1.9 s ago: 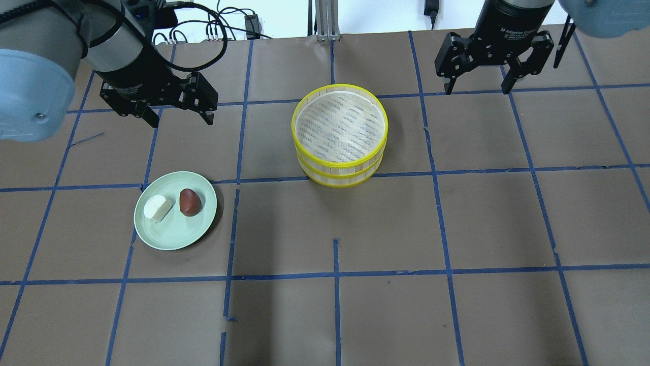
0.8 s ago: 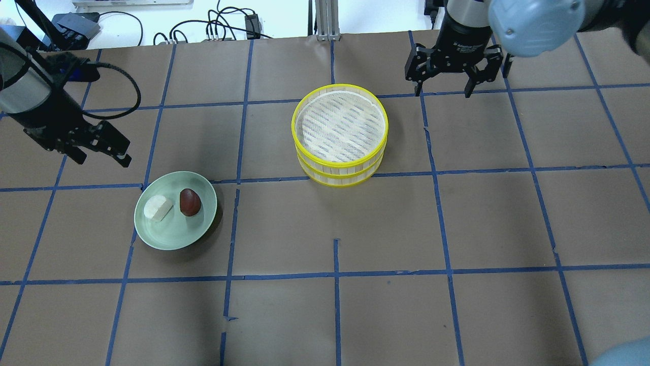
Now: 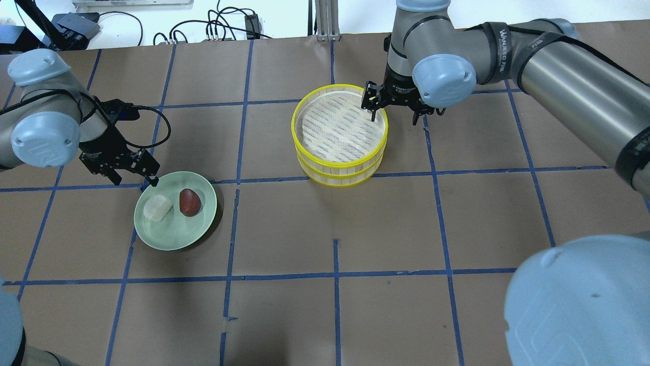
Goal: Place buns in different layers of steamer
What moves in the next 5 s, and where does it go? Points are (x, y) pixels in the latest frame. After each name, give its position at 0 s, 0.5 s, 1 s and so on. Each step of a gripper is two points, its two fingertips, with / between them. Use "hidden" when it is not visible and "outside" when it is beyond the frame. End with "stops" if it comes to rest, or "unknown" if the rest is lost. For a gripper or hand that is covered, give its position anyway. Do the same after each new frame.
white bun: (157, 208) (157, 208) (158, 209) (159, 210) (158, 207) (157, 187) (213, 149) (282, 126) (336, 122) hidden hidden
yellow-rimmed steamer layer: (339, 130) (339, 130) (342, 124) (344, 118) (355, 110) (398, 96) (420, 105) (434, 114) (429, 116) (406, 109) (384, 102)
robot's left gripper: (121, 183)/(155, 184) (136, 188)/(169, 189) (142, 190)/(174, 192) (149, 199)/(175, 201) (161, 206)/(169, 206) (157, 178)/(160, 179) (222, 127)/(225, 127) (314, 110)/(316, 109) (324, 113)/(343, 107) (281, 106)/(317, 106) (198, 141)/(233, 141)
robot's right gripper: (375, 117)/(413, 121) (369, 124)/(403, 128) (376, 128)/(390, 130) (382, 127)/(386, 127) (401, 111)/(404, 111) (444, 95)/(447, 95) (472, 98)/(476, 98) (481, 106)/(485, 105) (481, 108)/(485, 107) (470, 103)/(475, 103) (429, 104)/(433, 105)

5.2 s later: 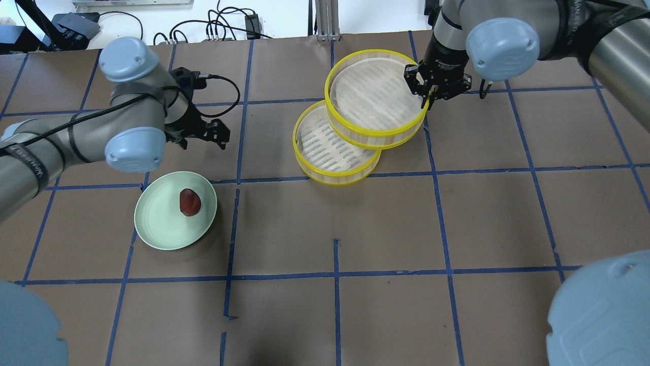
reddish-brown bun: (190, 202) (190, 202) (190, 202) (190, 202) (199, 195) (221, 175) (252, 150) (281, 135) (309, 124) (340, 116) (362, 109)
yellow-rimmed steamer layer: (376, 100) (360, 109) (344, 119) (332, 126) (333, 127) (336, 127) stops
robot's left gripper: (168, 154)/(203, 154) (154, 185)/(187, 183) (172, 192)/(204, 188) (184, 195)/(205, 193) (193, 190)/(197, 189) (220, 166)/(224, 165) (249, 140)/(252, 139) (275, 127)/(279, 125) (304, 114)/(308, 111) (306, 106)/(326, 86) (251, 104)/(288, 96)
robot's right gripper: (411, 106)/(415, 107) (385, 118)/(389, 119) (381, 128)/(384, 128) (377, 133)/(381, 133) (377, 132)/(381, 133) (381, 132)/(384, 132) (382, 135)/(386, 135) (377, 128)/(395, 131) (414, 90)/(456, 97) (434, 75)/(482, 81) (446, 80)/(499, 83)

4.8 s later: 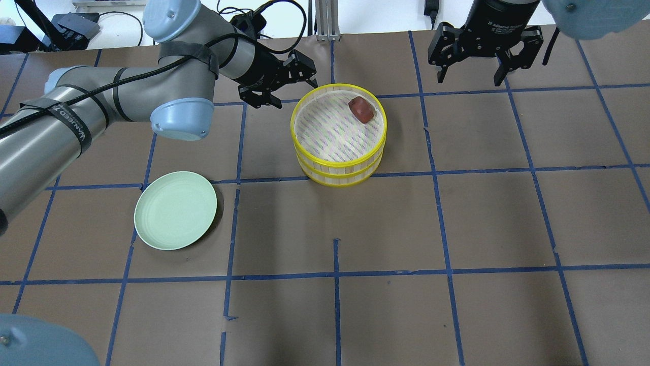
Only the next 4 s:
robot's left gripper: (282, 103)/(314, 84) (207, 109)/(246, 105) (146, 137)/(192, 133) (138, 149)/(187, 145) (137, 148)/(186, 144) (140, 149)/(189, 146) (145, 150)/(194, 149) (146, 150)/(195, 151) (164, 154)/(213, 153)
robot's right gripper: (441, 79)/(492, 82) (447, 82)/(501, 85) (455, 87)/(511, 90) (463, 92)/(521, 90) (463, 93)/(520, 91) (461, 95)/(519, 94) (460, 94)/(518, 93) (459, 86)/(516, 85) (458, 85)/(516, 84)

